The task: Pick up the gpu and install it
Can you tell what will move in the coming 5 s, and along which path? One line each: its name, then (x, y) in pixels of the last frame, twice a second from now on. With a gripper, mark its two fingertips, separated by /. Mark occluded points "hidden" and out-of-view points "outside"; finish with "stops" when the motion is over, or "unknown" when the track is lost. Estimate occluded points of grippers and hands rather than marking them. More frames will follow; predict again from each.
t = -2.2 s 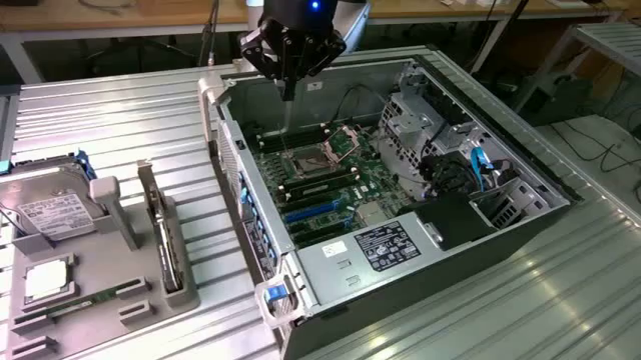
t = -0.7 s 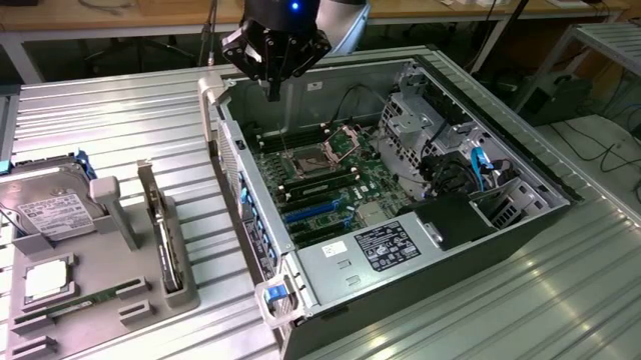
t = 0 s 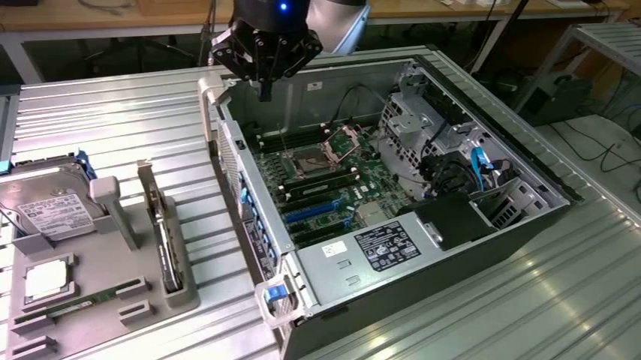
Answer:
gripper: (264, 96)/(264, 96) (259, 96)/(259, 96) (256, 96)/(255, 96) (252, 96)/(252, 96) (248, 96)/(248, 96) (245, 96)/(245, 96) (241, 97)/(241, 97) (238, 97)/(237, 97) (234, 97)/(233, 97) (228, 97)/(227, 97) (222, 98)/(222, 98)

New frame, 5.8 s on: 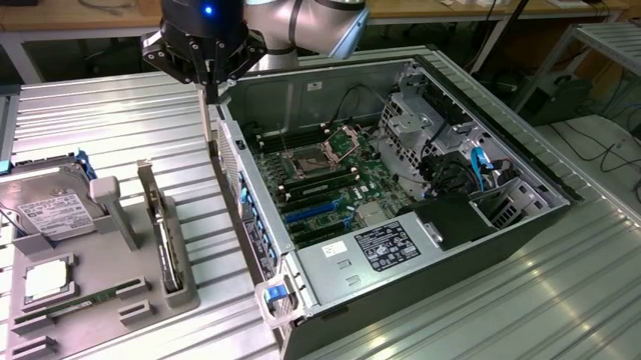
gripper: (211, 98)/(211, 98) (203, 99)/(203, 99) (198, 99)/(197, 99) (193, 99)/(192, 99) (187, 99)/(187, 99) (181, 100)/(181, 100) (176, 100)/(175, 100) (168, 101)/(168, 101) (162, 105)/(162, 105) (158, 108)/(158, 108) (156, 113)/(155, 113)

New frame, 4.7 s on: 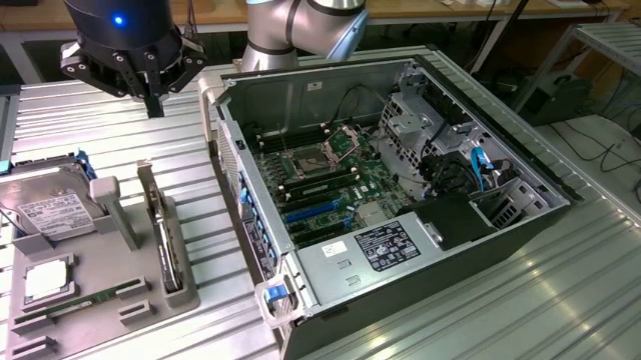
gripper: (156, 110)/(156, 110) (156, 115)/(155, 115) (155, 120)/(154, 120) (153, 125)/(153, 125) (149, 131)/(149, 131) (145, 138)/(144, 138) (142, 143)/(141, 143) (138, 148)/(137, 148) stops

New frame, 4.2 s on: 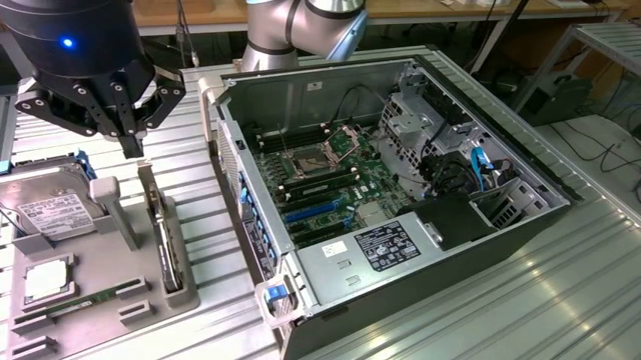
gripper: (135, 151)/(135, 152) (135, 151)/(135, 152) (136, 151)/(134, 152) (148, 150)/(122, 153) (163, 153)/(103, 162) (161, 153)/(102, 164) (161, 160)/(103, 172) (162, 169)/(106, 181) (166, 177)/(111, 189) (169, 183)/(115, 196) (171, 188)/(118, 201)

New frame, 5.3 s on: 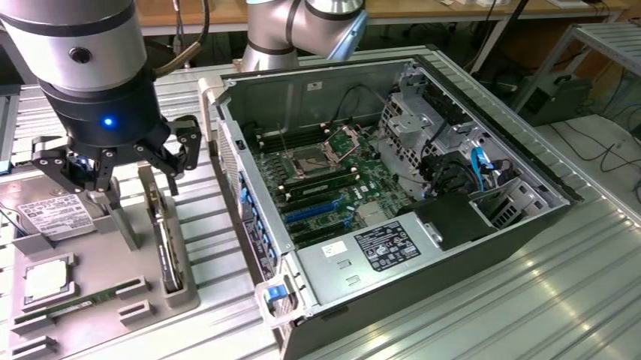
gripper: (172, 191)/(119, 203) (173, 197)/(122, 209) (174, 203)/(123, 215) (175, 207)/(125, 220) (178, 210)/(129, 223) (179, 214)/(130, 227) (180, 217)/(133, 230) (182, 220)/(135, 232) (182, 223)/(136, 236) (183, 228)/(138, 241) (184, 233)/(140, 246)

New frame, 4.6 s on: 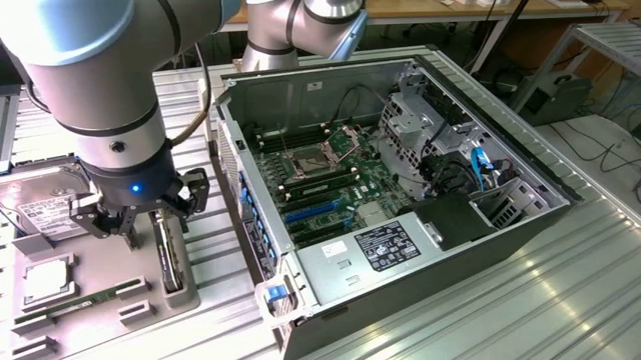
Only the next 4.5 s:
gripper: (183, 229)/(138, 242) (184, 233)/(140, 246) (184, 237)/(141, 250) (185, 239)/(142, 252) (185, 239)/(143, 252) (178, 242)/(150, 251) (175, 243)/(153, 250) stops

